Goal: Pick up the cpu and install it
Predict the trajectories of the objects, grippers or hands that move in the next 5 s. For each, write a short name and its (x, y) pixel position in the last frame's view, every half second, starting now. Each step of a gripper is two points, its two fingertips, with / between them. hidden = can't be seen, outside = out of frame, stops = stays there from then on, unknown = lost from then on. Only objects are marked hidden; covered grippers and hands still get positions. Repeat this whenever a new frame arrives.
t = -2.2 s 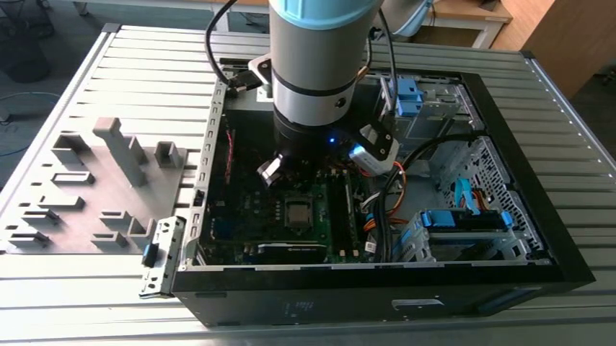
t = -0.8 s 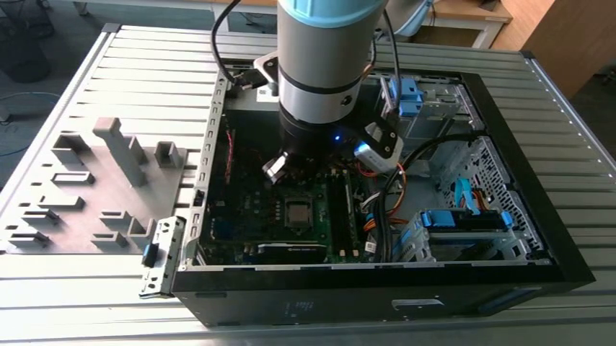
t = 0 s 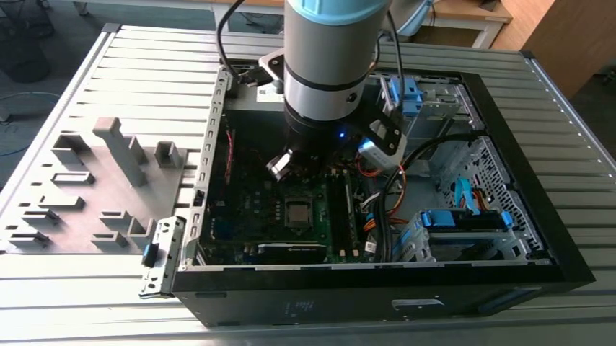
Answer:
gripper: (311, 182)/(311, 182) (313, 180)/(312, 180) (314, 177)/(314, 177) (315, 174)/(315, 174) (316, 171)/(316, 171) (317, 168)/(317, 168) (318, 166)/(318, 166) (319, 164)/(319, 164) (322, 163)/(321, 163) stops

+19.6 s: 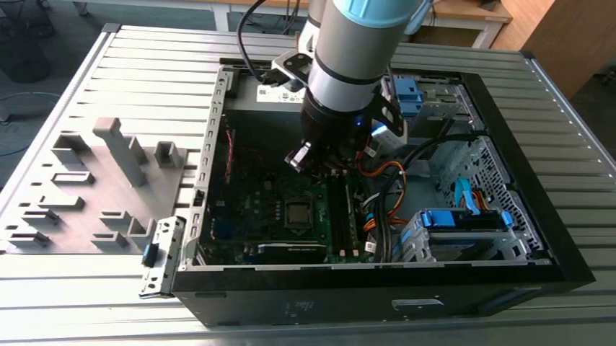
gripper: (312, 173)/(312, 173) (312, 177)/(312, 177) (312, 181)/(312, 181) (312, 182)/(312, 183) (312, 183)/(312, 183) (311, 184)/(311, 185) (310, 186)/(309, 187) (308, 188)/(307, 188) stops

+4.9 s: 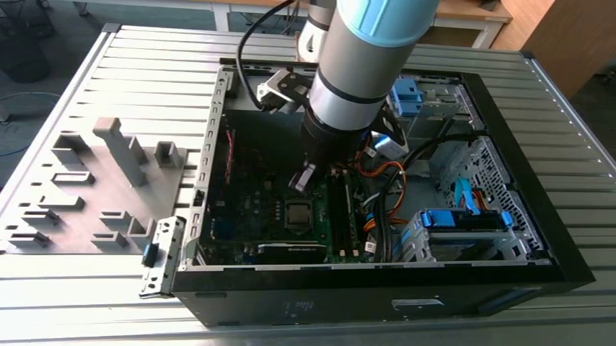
gripper: (308, 191)/(307, 191) (309, 191)/(308, 192) (313, 192)/(313, 192) (313, 192)/(313, 193) (311, 194)/(311, 194) (311, 195)/(311, 195) (313, 195)/(312, 195) (317, 195)/(317, 195) stops

